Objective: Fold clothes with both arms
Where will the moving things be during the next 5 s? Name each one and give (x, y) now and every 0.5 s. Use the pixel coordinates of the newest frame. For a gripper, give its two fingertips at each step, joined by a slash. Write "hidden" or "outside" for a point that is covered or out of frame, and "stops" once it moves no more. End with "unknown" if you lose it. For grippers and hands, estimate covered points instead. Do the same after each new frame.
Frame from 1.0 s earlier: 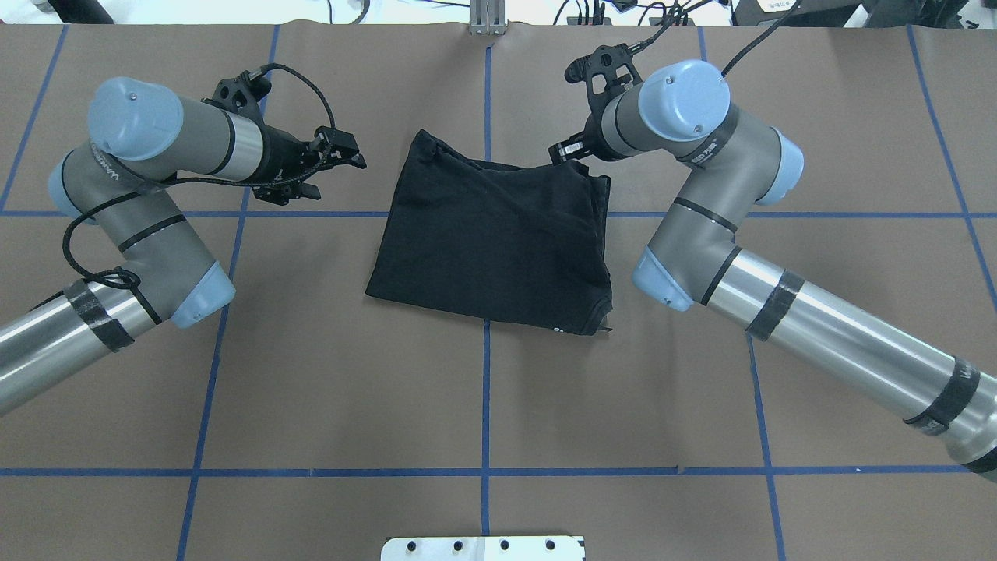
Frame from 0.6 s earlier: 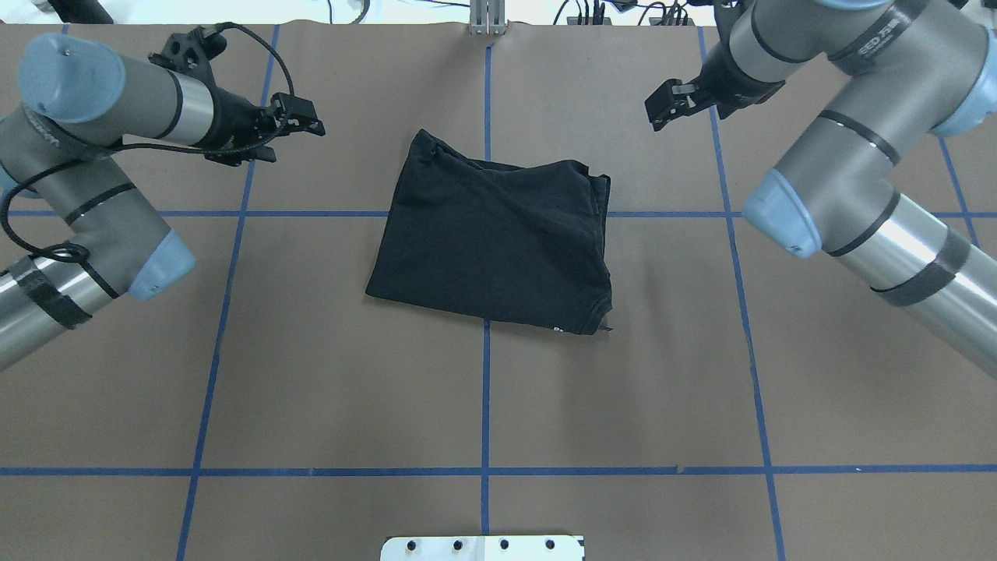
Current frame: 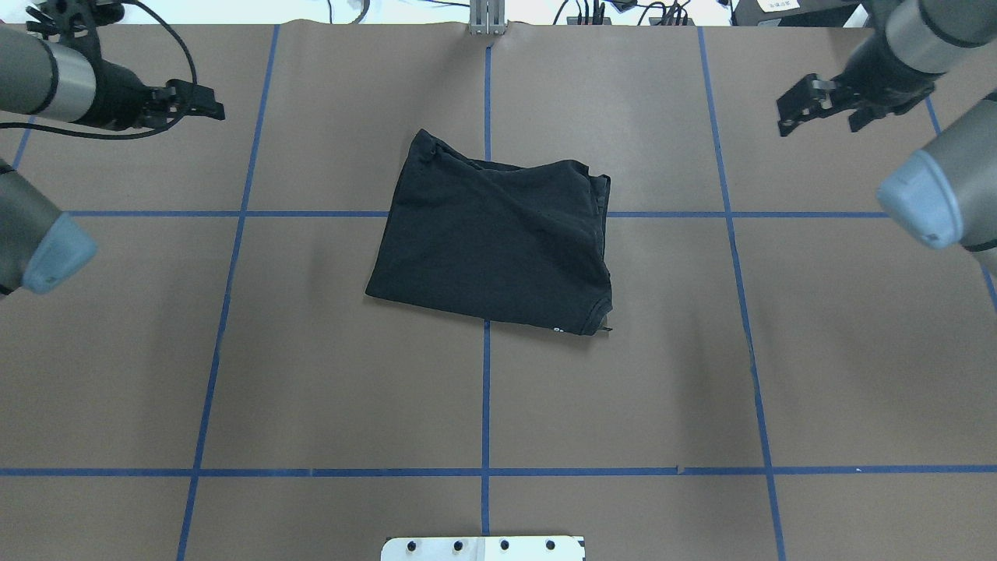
robot's left gripper: (136, 118)/(191, 113) (17, 104)/(79, 104) outside outside outside outside outside outside outside outside outside
robot's right gripper: (824, 137)/(890, 132) (932, 151)/outside (989, 151)/outside outside outside outside outside outside outside outside outside

